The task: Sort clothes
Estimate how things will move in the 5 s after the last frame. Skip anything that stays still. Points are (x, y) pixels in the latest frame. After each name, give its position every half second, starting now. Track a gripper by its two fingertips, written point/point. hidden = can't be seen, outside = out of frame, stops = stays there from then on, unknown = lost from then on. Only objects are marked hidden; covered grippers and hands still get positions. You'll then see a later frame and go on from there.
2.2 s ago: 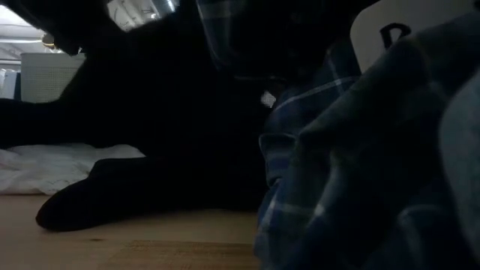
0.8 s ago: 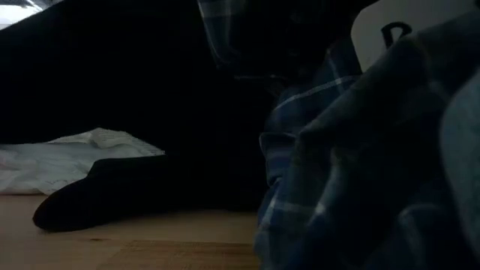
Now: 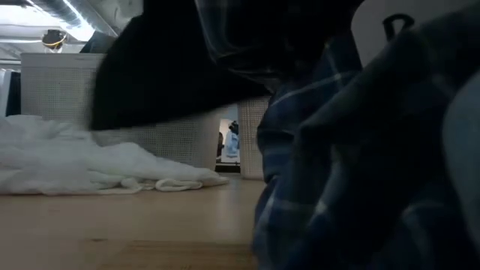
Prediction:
black garment: (184, 56) (159, 31) (145, 32) (143, 58) (143, 76) (142, 78) (140, 77) stops
left gripper: outside outside outside (176, 66)/(204, 60) (155, 79)/(182, 72) (147, 73)/(170, 66) (144, 61)/(162, 55) (141, 50)/(154, 44) (108, 43)/(119, 31) (68, 38)/(78, 17) (32, 45)/(42, 19)

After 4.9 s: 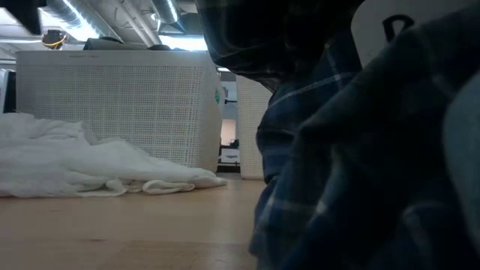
white garment: (73, 161) (73, 161) (73, 161) (90, 165) (95, 166) (97, 167) (97, 167) (95, 164) (95, 160) (108, 155) (134, 135)
blue plaid shirt: (351, 131) (351, 131) (351, 131) (340, 140) (342, 138) stops
light blue jeans: (467, 150) (467, 150) (467, 150) (461, 165) (463, 161) stops
left gripper: (36, 35)/(45, 6) (18, 89)/(28, 70) (0, 143)/(11, 135) (11, 154)/(26, 143) (3, 143)/(13, 134) outside outside outside (59, 94)/(63, 90) (87, 89)/(91, 81) (102, 81)/(106, 75)
right gripper: outside outside outside outside (139, 38)/(155, 60) (128, 107)/(154, 116) (114, 161)/(147, 169) (111, 170)/(137, 181) (116, 170)/(132, 179) (149, 153)/(161, 160) (180, 77)/(191, 83)

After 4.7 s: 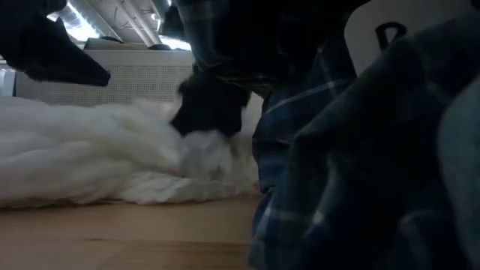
white garment: (116, 152) (146, 124) hidden hidden hidden hidden hidden hidden hidden hidden hidden
left gripper: (106, 86)/(110, 74) (99, 79)/(103, 75) (101, 91)/(106, 84) (103, 103)/(109, 94) (105, 105)/(113, 94) (106, 104)/(114, 90) (107, 103)/(114, 89) (107, 103)/(114, 89) (107, 103)/(113, 90) (106, 106)/(111, 92) (110, 100)/(115, 85)
right gripper: (169, 143)/(181, 149) (187, 34)/(197, 39) outside outside outside outside outside outside outside outside outside

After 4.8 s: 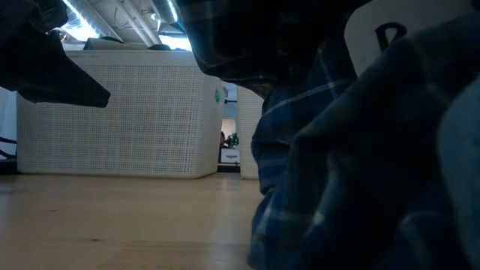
blue plaid shirt: (343, 135) (343, 135) (343, 135) (340, 139) (263, 117) (241, 110) (240, 109) hidden hidden hidden hidden
light blue jeans: (463, 160) (463, 160) (463, 160) (461, 164) (296, 143) (256, 139) (255, 139) (254, 137) (252, 136) (249, 134) (245, 133)
left gripper: (105, 107)/(110, 94) (118, 90)/(123, 73) (145, 46)/(141, 19) (184, 19)/(179, 4) (181, 34)/(180, 19) (171, 35)/(171, 19) (160, 34)/(161, 19) (129, 46)/(133, 34) (94, 61)/(99, 53) (72, 82)/(79, 73) (60, 107)/(67, 93)

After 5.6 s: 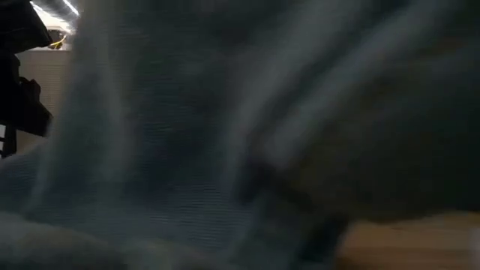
blue plaid shirt: hidden (249, 127) (236, 123) (236, 120) (237, 120) (240, 120) stops
light blue jeans: (240, 131) (206, 131) (203, 132) (203, 133) (204, 135) (210, 143) (212, 141) (223, 124) (229, 128) (229, 137) (229, 140)
right gripper: outside (157, 32)/(163, 38) (167, 33)/(174, 41) (212, 18)/(227, 23) (262, 53)/(283, 50) (243, 140)/(284, 147) (267, 127)/(282, 134) (345, 58)/(359, 65) (410, 40)/(425, 47) (427, 64)/(457, 67) outside

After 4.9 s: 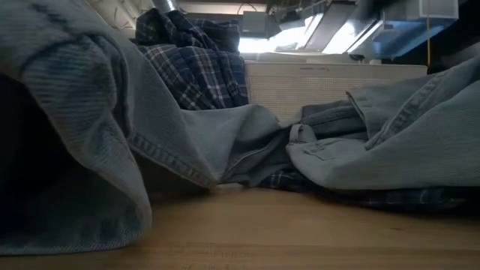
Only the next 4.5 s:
blue plaid shirt: (241, 121) (241, 121) (241, 121) (238, 121) (229, 120) (216, 106) (210, 79) (203, 52) (203, 44) (205, 49)
light blue jeans: (229, 140) (229, 140) (229, 140) (227, 141) (223, 141) (226, 126) (229, 114) (238, 133) (244, 146) (244, 146)
left gripper: outside outside outside (120, 119)/(130, 109) (128, 117)/(136, 109) (129, 78)/(136, 71) outside outside outside outside
right gripper: outside (271, 36)/(276, 50) (233, 85)/(246, 94) (203, 115)/(220, 121) (186, 119)/(197, 125) (184, 75)/(192, 82) outside outside outside outside

